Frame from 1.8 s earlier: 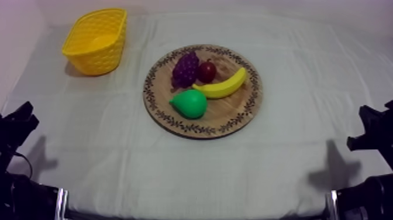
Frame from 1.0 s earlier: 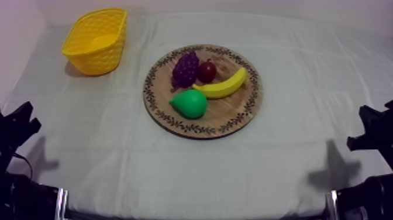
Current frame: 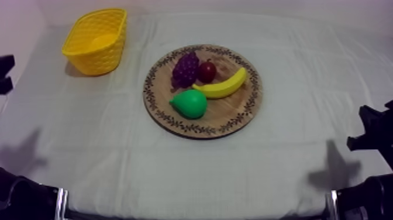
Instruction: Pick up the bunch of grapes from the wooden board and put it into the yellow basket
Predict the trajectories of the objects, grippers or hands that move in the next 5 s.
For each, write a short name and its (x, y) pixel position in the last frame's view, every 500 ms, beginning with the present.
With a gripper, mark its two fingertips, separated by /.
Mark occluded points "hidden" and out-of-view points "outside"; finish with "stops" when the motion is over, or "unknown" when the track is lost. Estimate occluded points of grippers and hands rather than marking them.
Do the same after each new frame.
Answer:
small red apple: (207, 71) (207, 71) (207, 71) (207, 71) (207, 71) (207, 71) (207, 71) (207, 71) (207, 71) (207, 71) (219, 70)
robot's left gripper: (13, 68)/(13, 68) (33, 20)/(33, 20) (93, 32)/(93, 32) (133, 21)/(133, 21) (175, 15)/(175, 15) (180, 34)/(180, 34) (174, 40)/(182, 42) (156, 46)/(188, 53) (156, 50)/(189, 57) (162, 59)/(194, 67) (168, 66)/(199, 74)

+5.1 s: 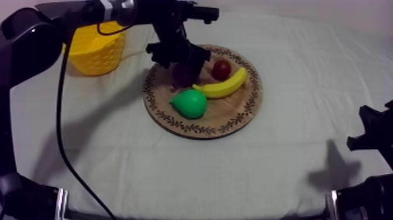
purple grape bunch: (185, 71) (185, 71) (186, 71) (173, 64) (142, 48) (110, 33) (75, 25) (87, 20) (98, 31) (106, 40) (109, 43)
small red apple: (222, 69) (226, 69) (217, 70) (212, 70) stops
robot's left gripper: (167, 67)/(199, 76) (170, 69)/(199, 77) (175, 68)/(199, 76) (171, 63)/(195, 71) (145, 49)/(173, 54) (94, 39)/(120, 38) (64, 30)/(88, 24) (77, 26)/(99, 21) (90, 38)/(111, 34) (84, 38)/(114, 33) (82, 32)/(110, 28)

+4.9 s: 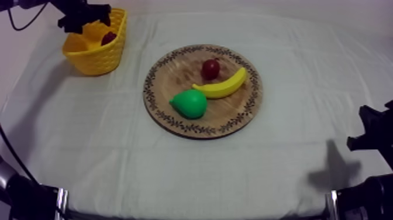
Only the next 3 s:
robot's left gripper: (82, 34)/(113, 29) (75, 33)/(93, 30) (51, 61)/(58, 59) (48, 98)/(48, 98) (51, 119)/(51, 119) (44, 114)/(44, 114) (38, 108)/(38, 108)

